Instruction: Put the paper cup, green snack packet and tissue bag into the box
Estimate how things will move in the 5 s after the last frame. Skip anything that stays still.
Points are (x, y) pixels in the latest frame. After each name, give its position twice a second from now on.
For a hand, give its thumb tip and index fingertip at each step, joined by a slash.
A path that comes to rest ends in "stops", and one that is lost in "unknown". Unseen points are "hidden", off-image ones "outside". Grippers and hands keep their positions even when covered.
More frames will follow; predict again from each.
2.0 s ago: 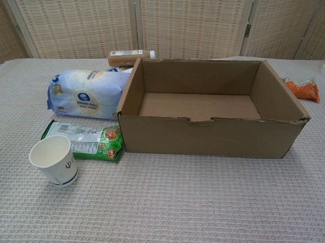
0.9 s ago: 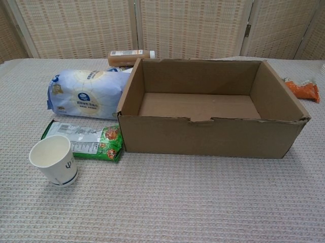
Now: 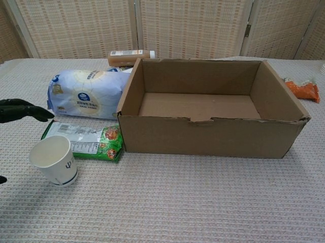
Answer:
white paper cup: (55, 161) (55, 161) (54, 161) (52, 162) (45, 157) (35, 116) (116, 67) (172, 57) (182, 107) (183, 124) (183, 124)
left robot hand: (7, 180)/(54, 116) (29, 178)/(71, 124) (33, 179)/(71, 134) (36, 179)/(68, 142) (34, 169)/(60, 138) (21, 128)/(51, 96) (103, 77)/(133, 42) (162, 67)/(187, 33) (143, 64)/(175, 14) (39, 99)/(76, 44) (29, 145)/(63, 100)

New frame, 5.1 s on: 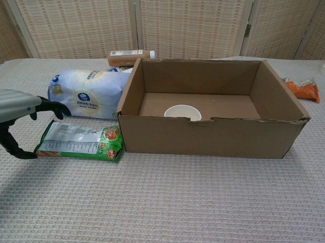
green snack packet: (80, 141) (80, 141) (80, 141) (72, 131) (59, 104) (71, 34) (167, 37) (187, 107) (184, 103) stops
left robot hand: (37, 156)/(71, 115) (54, 153)/(85, 110) (62, 157)/(89, 120) (64, 148)/(81, 118) (57, 116)/(65, 88) (66, 49)/(73, 11) (162, 42)/(174, 1) (181, 64)/(204, 6) (100, 57)/(122, 8) (71, 97)/(101, 61) (71, 100)/(100, 68)

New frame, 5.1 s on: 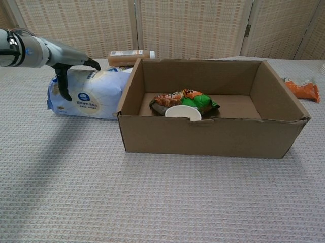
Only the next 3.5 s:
green snack packet: (184, 103) (184, 103) (184, 103) (184, 103) (184, 103) (182, 106) (179, 109) (179, 109)
light blue tissue bag: (88, 94) (88, 94) (79, 60) (110, 25) (181, 35) (214, 77) (213, 95) (212, 97)
left robot hand: (71, 100)/(100, 70) (76, 101)/(96, 74) (66, 67)/(86, 36) (93, 33)/(114, 0) (159, 44)/(183, 9) (168, 53)/(193, 7) (86, 32)/(109, 0) outside

